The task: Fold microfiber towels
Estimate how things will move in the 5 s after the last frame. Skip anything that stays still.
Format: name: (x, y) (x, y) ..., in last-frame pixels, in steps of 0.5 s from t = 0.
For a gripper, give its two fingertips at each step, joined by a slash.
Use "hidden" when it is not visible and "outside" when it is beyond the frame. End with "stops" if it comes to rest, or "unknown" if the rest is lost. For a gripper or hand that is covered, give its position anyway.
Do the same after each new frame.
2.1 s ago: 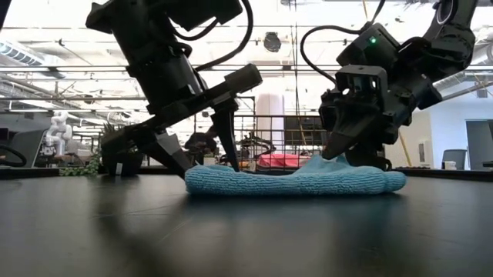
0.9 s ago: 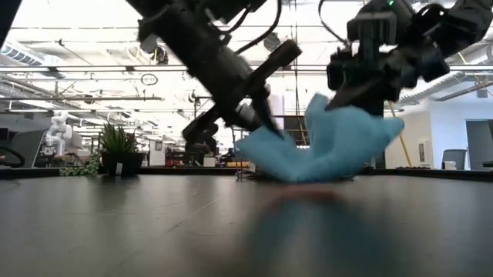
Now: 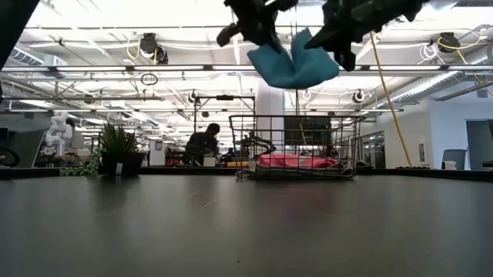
blue microfiber towel: (294, 63) (300, 97) (299, 132) (307, 148) (310, 155) (310, 157) stops
left gripper: (277, 52)/(281, 52) (280, 80)/(283, 80) (274, 112)/(278, 112) (272, 134)/(280, 134) (269, 136)/(281, 134) (262, 93)/(277, 89) (250, 24)/(267, 16) (218, 32)/(238, 25) (212, 31)/(231, 27) (213, 34)/(228, 33) outside
right gripper: (304, 47)/(308, 48) (308, 83)/(312, 84) (307, 120)/(311, 121) (319, 137)/(325, 136) (323, 128)/(329, 131) (331, 114)/(337, 119) (347, 107)/(351, 110) (349, 127)/(353, 130) (348, 110)/(353, 113) (372, 24)/(378, 28) outside

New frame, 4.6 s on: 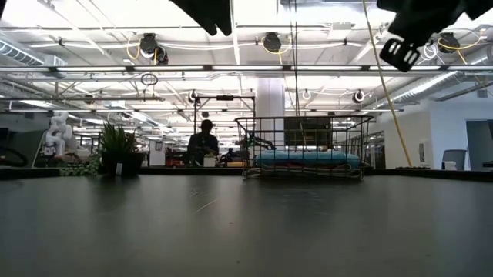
left gripper: (213, 35)/(228, 35) outside outside (185, 37)/(194, 28) (186, 37)/(196, 29) (189, 36)/(199, 28) stops
right gripper: (377, 4)/(384, 8) outside outside outside outside outside (491, 125)/(491, 115) (491, 138)/(491, 129) (491, 156)/(491, 150) (491, 173)/(491, 169) outside

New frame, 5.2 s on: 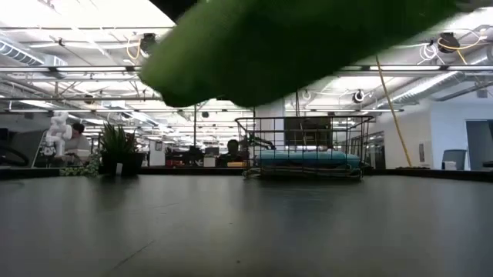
green microfiber towel: (285, 43) (397, 131) (370, 184) (370, 184) (370, 185) (365, 183) (340, 172) (315, 161) (298, 153) (294, 155) (290, 157)
left gripper: (191, 35)/(206, 26) (206, 43)/(223, 35) (203, 85)/(223, 80) (206, 122)/(226, 115) (209, 159)/(230, 150) (214, 181)/(234, 170) (226, 137)/(240, 130) (238, 93)/(246, 89) (244, 64)/(248, 62) (241, 67)/(245, 65) (239, 70)/(242, 67)
right gripper: outside outside outside outside outside outside outside outside (388, 104)/(399, 77) (363, 134)/(372, 121) (338, 163)/(346, 165)

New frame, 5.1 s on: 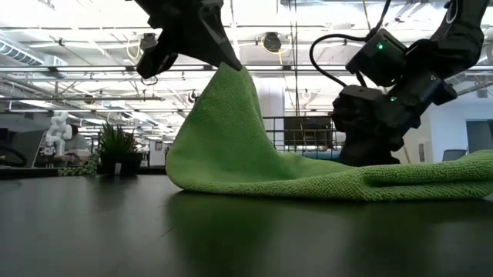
green microfiber towel: (289, 157) (307, 140) (324, 123) (343, 89) (306, 58) (280, 48) (299, 111) (322, 131) (313, 95) (297, 86) (301, 92)
left gripper: (238, 70)/(242, 68) (233, 44)/(237, 42) (229, 17)/(233, 16) outside outside outside outside (216, 33)/(220, 32) outside (204, 12)/(208, 10) (180, 14)/(185, 14)
right gripper: (333, 169)/(340, 174) outside outside outside outside outside outside (383, 28)/(387, 30) outside (385, 0)/(389, 0) outside

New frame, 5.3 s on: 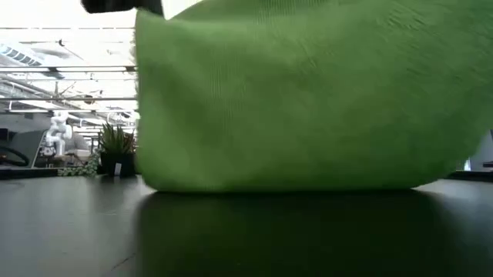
green microfiber towel: (312, 95) (307, 134) (306, 164) (304, 164) (305, 170) (306, 179) stops
left gripper: (159, 17)/(164, 17) (172, 76)/(177, 75) (193, 120)/(198, 118) (204, 126)/(208, 124) (195, 149)/(199, 147) (195, 146)/(206, 145) (176, 143)/(184, 138) (201, 41)/(207, 38) outside outside outside
right gripper: outside outside (440, 116)/(444, 119) (391, 132)/(396, 135) (387, 148)/(392, 151) (376, 117)/(378, 131) (416, 98)/(433, 110) outside outside outside outside

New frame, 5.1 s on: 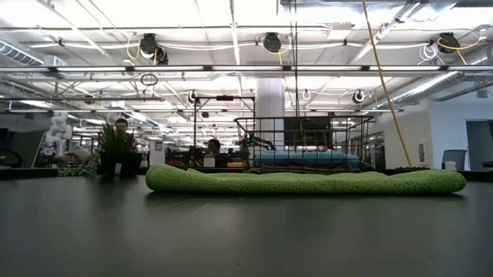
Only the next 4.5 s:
left gripper: outside (179, 27)/(183, 23) (158, 5)/(162, 2) (147, 64)/(153, 60) (137, 123)/(145, 118) (134, 147)/(148, 140) (144, 144)/(159, 137) (148, 178)/(161, 166) (150, 190)/(158, 181) (159, 164)/(164, 158)
right gripper: outside outside outside outside (444, 78)/(452, 78) (475, 95)/(483, 96) (463, 155)/(491, 153) (438, 162)/(468, 160) (404, 134)/(418, 134) (385, 120)/(391, 121)

